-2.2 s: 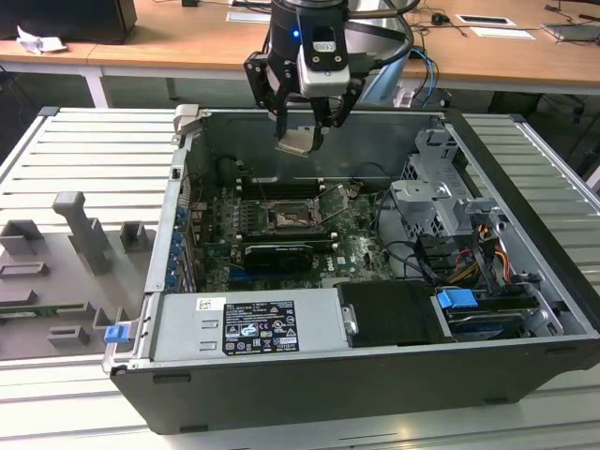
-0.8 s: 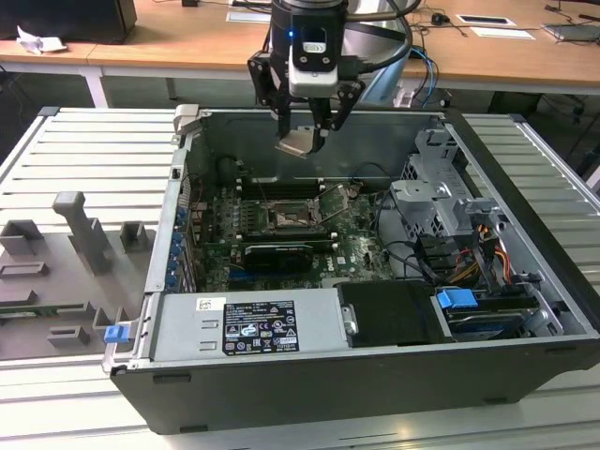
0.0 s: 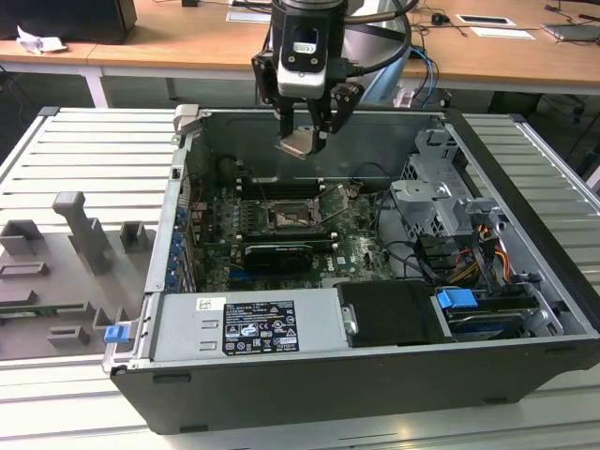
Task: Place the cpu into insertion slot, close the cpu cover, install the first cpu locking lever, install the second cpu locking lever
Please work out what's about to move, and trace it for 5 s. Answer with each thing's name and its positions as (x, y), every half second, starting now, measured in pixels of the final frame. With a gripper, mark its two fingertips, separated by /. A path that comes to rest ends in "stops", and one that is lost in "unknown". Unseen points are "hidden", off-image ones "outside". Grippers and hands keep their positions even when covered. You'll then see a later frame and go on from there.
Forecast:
silver square CPU: (299, 143) (300, 144) (300, 145) (300, 146) (301, 147) (301, 149) (301, 150) (302, 152) (302, 153) (302, 156) (303, 159)
gripper: (315, 155)/(288, 142) (315, 156)/(289, 143) (315, 158)/(290, 143) (315, 160)/(292, 144) (315, 161)/(294, 145) (315, 163)/(295, 145) (314, 165)/(297, 146) (314, 167)/(299, 147) (313, 169)/(301, 149) (312, 171)/(303, 150) (311, 175)/(303, 155)

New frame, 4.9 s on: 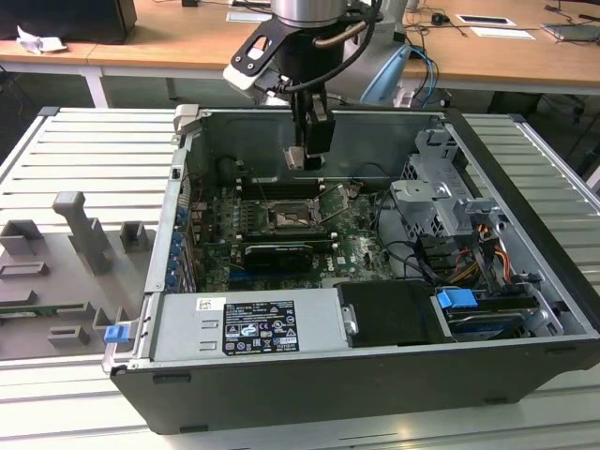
silver square CPU: (303, 157) (302, 165) (301, 173) (299, 181) (299, 186) (298, 191) (297, 192) (294, 192) (294, 195) (294, 199) (294, 202)
gripper: (311, 173)/(303, 153) (309, 182)/(303, 161) (308, 188)/(302, 167) (307, 196)/(301, 175) (305, 203)/(299, 182) (305, 207)/(299, 186) (301, 206)/(297, 186) (298, 206)/(294, 187) (297, 213)/(293, 193) stops

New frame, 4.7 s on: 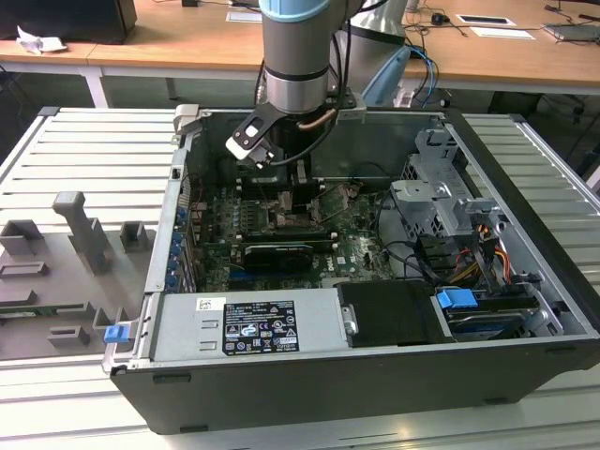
silver square CPU: (294, 201) (294, 203) (294, 205) (293, 207) (293, 209) stops
gripper: (298, 216)/(295, 197) (297, 217)/(294, 198) (294, 220)/(291, 201) (294, 224)/(292, 204) stops

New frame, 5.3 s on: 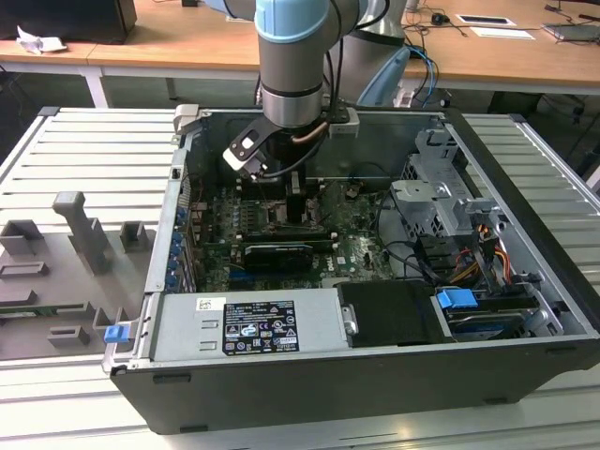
gripper: (294, 226)/(292, 203) (293, 218)/(292, 209) (292, 213)/(292, 213) (292, 213)/(292, 212) (292, 212)/(292, 212) (297, 212)/(297, 211) (297, 208)/(297, 207) (298, 196)/(298, 196) (303, 193)/(303, 193) (313, 193)/(313, 193) (319, 191)/(319, 190)

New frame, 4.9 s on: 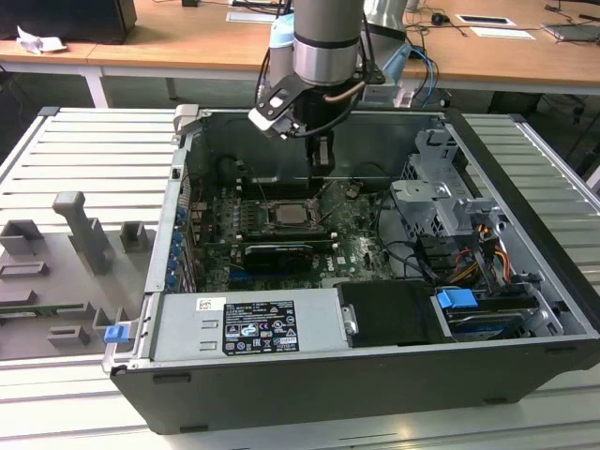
metal CPU cover frame: (328, 202) (328, 202) (328, 202) (328, 202) (325, 200) (322, 198) (319, 197) (315, 199) (300, 210) (293, 214) (293, 214)
gripper: (315, 191)/(315, 191) (329, 190)/(329, 190) (343, 190)/(343, 190) (352, 191)/(352, 191) (349, 196)/(349, 196) (341, 197)/(341, 197) (338, 197)/(338, 197) (332, 197)/(332, 197) (316, 199)/(316, 199) (303, 204)/(303, 204) (293, 209)/(293, 209)

